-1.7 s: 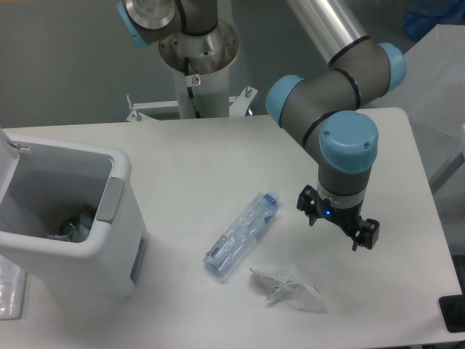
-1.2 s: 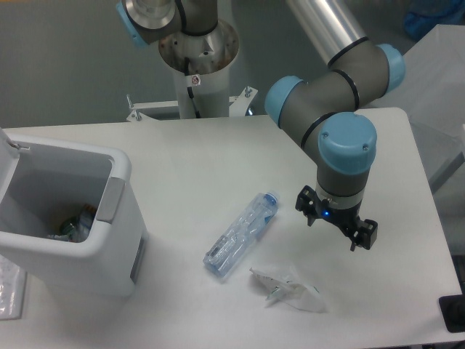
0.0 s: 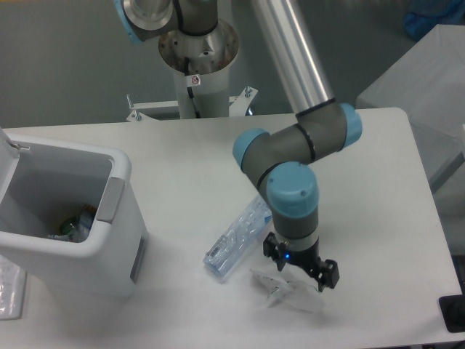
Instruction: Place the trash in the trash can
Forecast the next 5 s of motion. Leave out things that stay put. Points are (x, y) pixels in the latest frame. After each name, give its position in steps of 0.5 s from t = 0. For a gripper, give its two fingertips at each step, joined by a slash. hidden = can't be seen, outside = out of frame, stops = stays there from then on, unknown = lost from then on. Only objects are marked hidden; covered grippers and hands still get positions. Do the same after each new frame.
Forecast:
crumpled clear plastic wrapper: (289, 291) (289, 291) (286, 284) (278, 287) (263, 295) (215, 279) (153, 253) (86, 222) (48, 204) hidden hidden
gripper: (322, 286)/(284, 267) (306, 294)/(275, 268) (290, 290)/(277, 279) (285, 280)/(285, 280) (281, 295)/(281, 295) (232, 281)/(232, 281) (133, 234)/(129, 232) (55, 190)/(44, 181) (71, 193)/(25, 154) (214, 263)/(162, 236) (290, 298)/(242, 281)

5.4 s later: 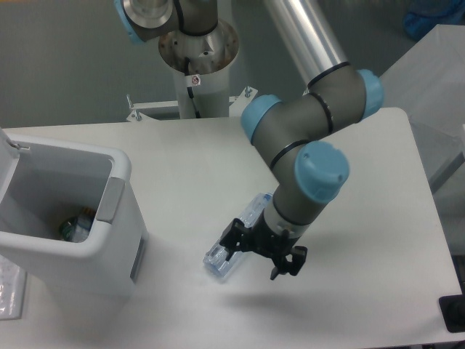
clear plastic bottle: (241, 236) (241, 236) (241, 236) (242, 236) (247, 239) (252, 248) (254, 269) (234, 272) (164, 232) (92, 195) (51, 194)
gripper: (273, 274)/(231, 256) (251, 272)/(214, 252) (236, 272)/(202, 251) (240, 272)/(209, 251) (239, 270)/(221, 257) (246, 278)/(228, 267) (265, 292)/(241, 281) (256, 290)/(224, 278) (186, 245)/(152, 223) (82, 199)/(49, 169) (23, 196)/outside

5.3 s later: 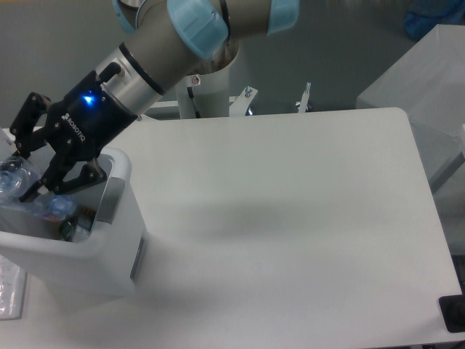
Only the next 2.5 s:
clear plastic bottle: (29, 193) (34, 219) (36, 230) stops
gripper: (24, 200)/(4, 172) (42, 206)/(16, 163) (98, 209)/(61, 163) (255, 262)/(202, 231) (337, 266)/(289, 247) (348, 247)/(307, 222)

